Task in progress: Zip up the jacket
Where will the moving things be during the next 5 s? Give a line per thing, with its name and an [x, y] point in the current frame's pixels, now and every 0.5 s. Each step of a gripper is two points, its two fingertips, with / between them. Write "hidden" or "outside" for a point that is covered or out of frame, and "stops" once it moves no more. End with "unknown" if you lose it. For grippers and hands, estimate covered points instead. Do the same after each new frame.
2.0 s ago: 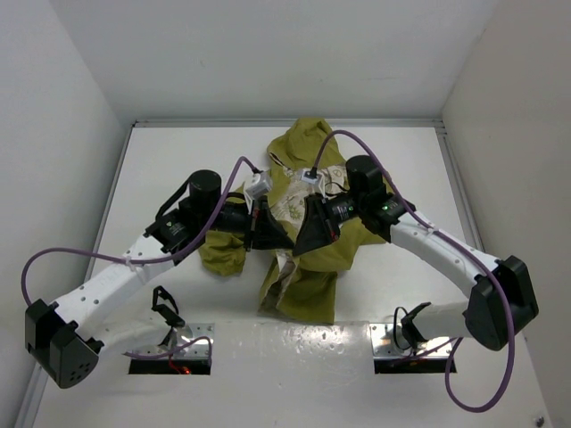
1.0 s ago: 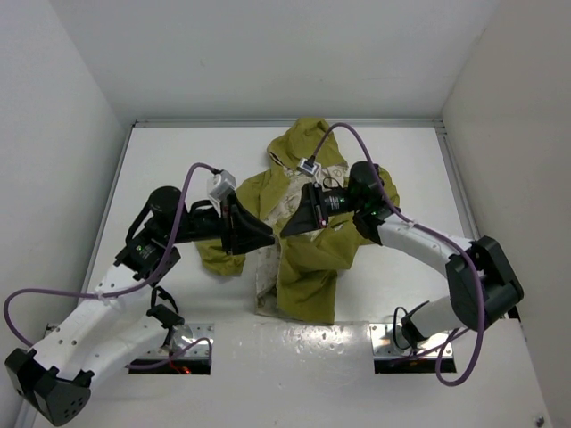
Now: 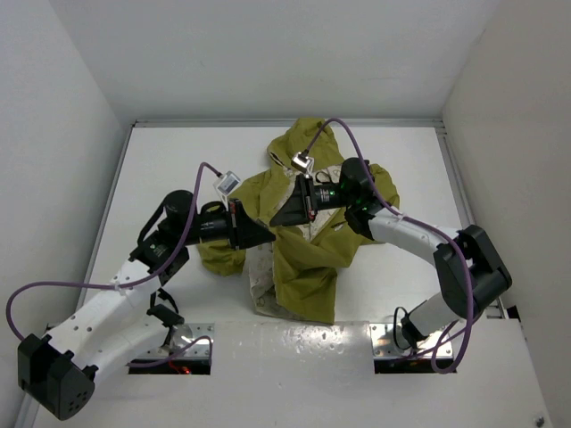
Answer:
robot's left gripper: [275, 235]/[275, 235] [268, 229]/[268, 229] [262, 227]/[265, 231] [275, 230]/[278, 234] [281, 235]/[281, 235] [266, 223]/[266, 223] [268, 229]/[268, 229] stops
robot's right gripper: [270, 222]/[270, 222] [277, 224]/[277, 225] [290, 221]/[290, 221] [284, 230]/[284, 230] [284, 230]/[283, 230] [292, 227]/[292, 227] [285, 229]/[283, 231] [271, 225]/[271, 232] [269, 217]/[269, 220] stops

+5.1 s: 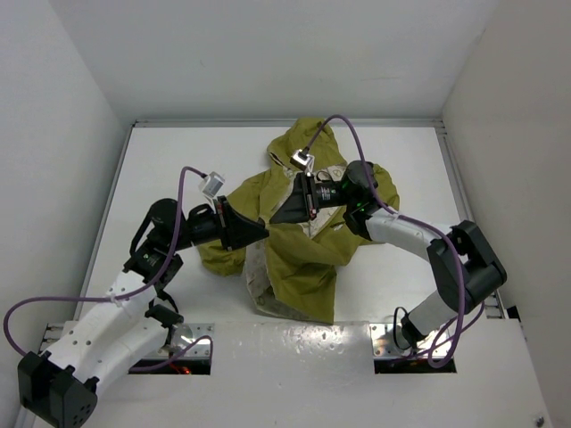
robot's right gripper: [270, 220]/[270, 221] [270, 220]/[270, 221] [271, 220]/[270, 221] [277, 221]/[277, 222] [281, 222]/[281, 222] [278, 223]/[278, 224] [275, 221]/[274, 224] [273, 221]/[273, 222] [273, 228]/[272, 229] [274, 231]/[274, 231] [276, 234]/[275, 234]

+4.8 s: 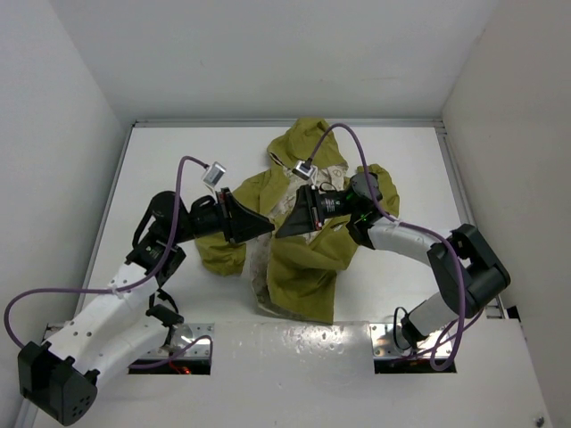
robot's left gripper: [271, 220]/[274, 224] [273, 223]/[274, 224] [272, 223]/[272, 223] [270, 223]/[272, 226] [272, 224]/[275, 229] [275, 227]/[278, 230] [269, 228]/[269, 228] [252, 223]/[252, 223] [246, 212]/[253, 219] [252, 228]/[259, 231] [241, 228]/[248, 232]
robot's right gripper: [276, 234]/[275, 234] [275, 233]/[275, 233] [280, 228]/[279, 228] [283, 226]/[282, 226] [278, 224]/[277, 225] [275, 224]/[274, 225] [270, 224]/[270, 225] [263, 223]/[263, 224] [268, 228]/[268, 229] [271, 238]/[271, 238] [285, 267]/[284, 268]

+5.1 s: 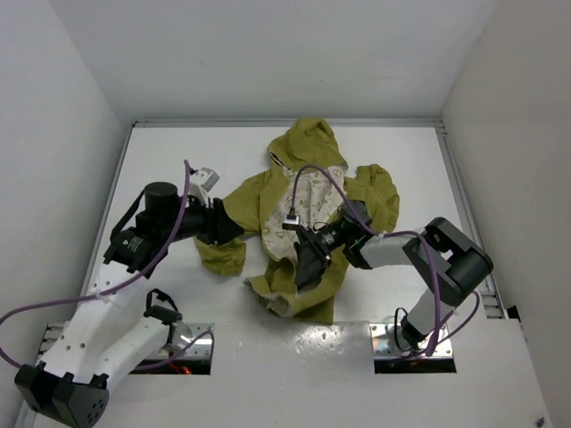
olive green hooded jacket: [302, 222] [302, 227] [303, 226] [309, 189] stops
robot's left gripper: [235, 225]/[244, 230] [265, 244]/[275, 250] [275, 254]/[276, 255] [288, 199]/[290, 199] [252, 181]/[266, 183] [212, 206]/[238, 211] [214, 214]/[238, 220] [210, 213]/[234, 218] [208, 216]/[232, 218] stops
robot's right gripper: [294, 281]/[293, 288] [298, 216]/[301, 237] [319, 231]/[337, 234] [331, 253]/[347, 246] [295, 267]/[308, 254] [272, 272]/[288, 264] [266, 266]/[279, 260] [261, 276]/[273, 274] [254, 274]/[261, 274] [258, 282]/[262, 281] [258, 277]/[260, 277]

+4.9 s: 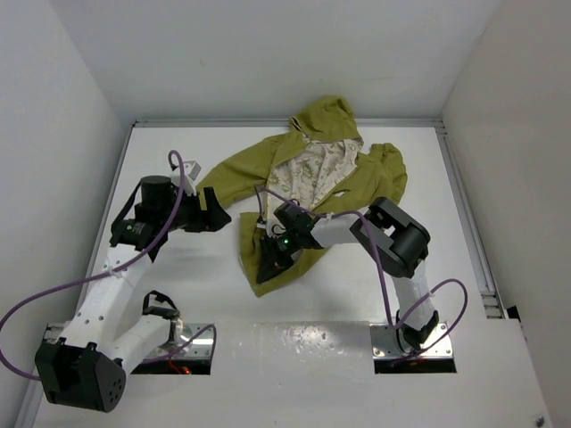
robot's left gripper: [208, 217]/[230, 218] [229, 246]/[241, 241] [240, 235]/[246, 230] [245, 231]/[249, 227] [247, 229]/[248, 229] stops
robot's right gripper: [259, 280]/[261, 280] [261, 218]/[263, 218] [254, 222]/[255, 222] [250, 225]/[251, 226] stops

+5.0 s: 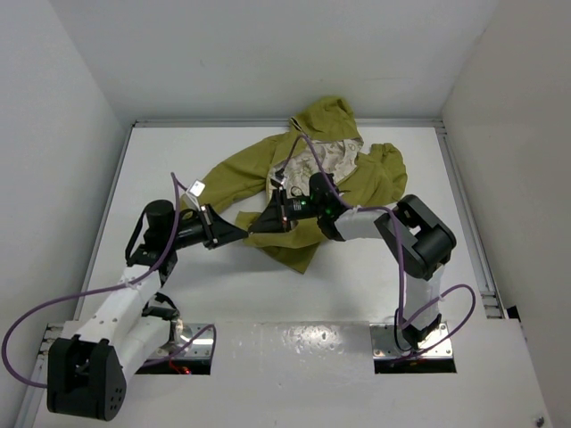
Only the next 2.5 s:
olive green hooded jacket: [309, 181] [302, 184] [290, 195] [294, 209] [296, 212] [301, 212]
robot's left gripper: [246, 232]/[246, 232] [230, 223]/[230, 223] [211, 195]/[211, 195] [189, 177]/[189, 177] [184, 172]/[184, 172] [153, 127]/[184, 122]
robot's right gripper: [250, 229]/[250, 230] [271, 210]/[272, 211] [316, 179]/[316, 180] [369, 162]/[369, 163] [393, 161]/[393, 162] [407, 127]/[412, 142]

